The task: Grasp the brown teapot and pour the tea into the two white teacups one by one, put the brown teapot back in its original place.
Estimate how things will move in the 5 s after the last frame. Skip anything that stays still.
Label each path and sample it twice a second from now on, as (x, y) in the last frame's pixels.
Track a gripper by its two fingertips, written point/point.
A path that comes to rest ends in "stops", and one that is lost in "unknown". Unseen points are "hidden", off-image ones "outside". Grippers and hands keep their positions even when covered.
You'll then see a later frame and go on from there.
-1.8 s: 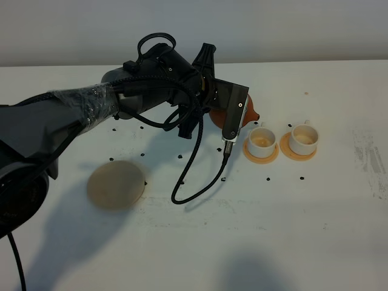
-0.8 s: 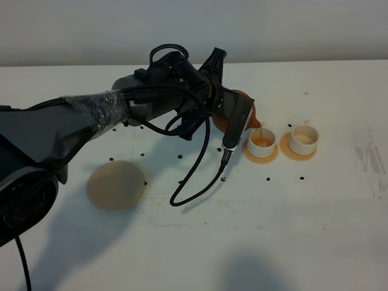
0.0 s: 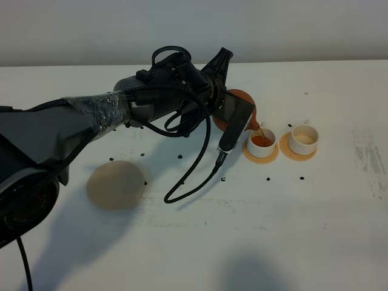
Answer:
brown teapot: (233, 111) (233, 110) (232, 110) (232, 109) (234, 108) (235, 107) (233, 111) (233, 110) (233, 115) (234, 137) (226, 171)
black robot gripper: (212, 102)/(215, 94) (211, 101)/(215, 93) (211, 100)/(215, 92) (211, 99)/(215, 91) (214, 97)/(218, 89) (214, 97)/(219, 89) (211, 103)/(214, 96) (209, 108)/(210, 100) (207, 120)/(206, 111) (206, 144)/(205, 134) (200, 179)/(198, 170)

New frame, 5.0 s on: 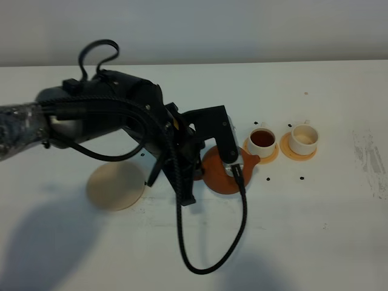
brown teapot: (226, 170) (226, 181) (226, 187) (246, 145) (260, 103) (265, 97) (267, 99) (270, 97) (273, 96) (277, 97) (280, 98)
black robot gripper: (200, 178)/(198, 169) (201, 190)/(199, 181) (201, 196)/(200, 187) (221, 154)/(219, 145) (235, 110)/(233, 100) (239, 100)/(238, 91) (242, 99)/(242, 91) (246, 95)/(247, 87) (250, 91)/(252, 83) (255, 88)/(259, 81) (261, 86)/(265, 79)

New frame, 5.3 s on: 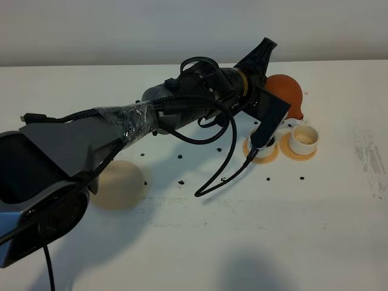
black robot gripper: (262, 84)/(266, 76) (263, 83)/(268, 76) (267, 83)/(272, 76) (267, 81)/(273, 74) (268, 80)/(274, 73) (269, 79)/(274, 73) (269, 79)/(275, 72) (269, 78)/(274, 71) (269, 77)/(274, 70) (270, 75)/(276, 69) (273, 74)/(279, 68)

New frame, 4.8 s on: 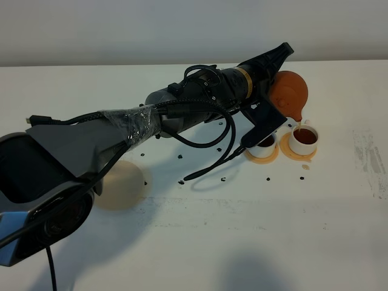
brown teapot: (287, 93) (288, 93) (291, 94) (289, 95) (285, 92) (286, 104) (274, 148) (276, 179) (271, 187) (232, 159) (138, 146)
black robot gripper: (272, 74)/(278, 68) (274, 74)/(280, 68) (276, 75)/(282, 69) (270, 81)/(275, 74) (261, 88)/(263, 80) (258, 111)/(257, 101) (250, 159)/(246, 150) (255, 196)/(250, 188) (254, 207)/(247, 199) (213, 180)/(206, 173) (123, 171)/(115, 165)

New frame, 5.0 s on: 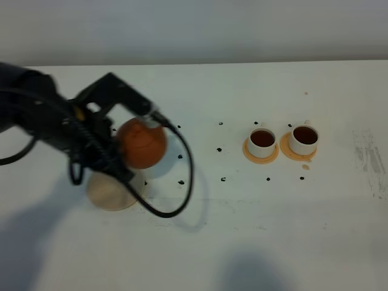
brown teapot: (141, 144) (102, 169) (99, 174) (104, 177) (109, 181) (110, 183) (110, 184) stops
black robot gripper: (125, 169)/(118, 162) (89, 194)/(80, 188) (87, 198)/(79, 193) (93, 201)/(84, 195) (97, 204)/(88, 198) (98, 205)/(89, 200) (99, 206)/(86, 199) (95, 200)/(77, 191) (83, 184)/(68, 174) outside outside

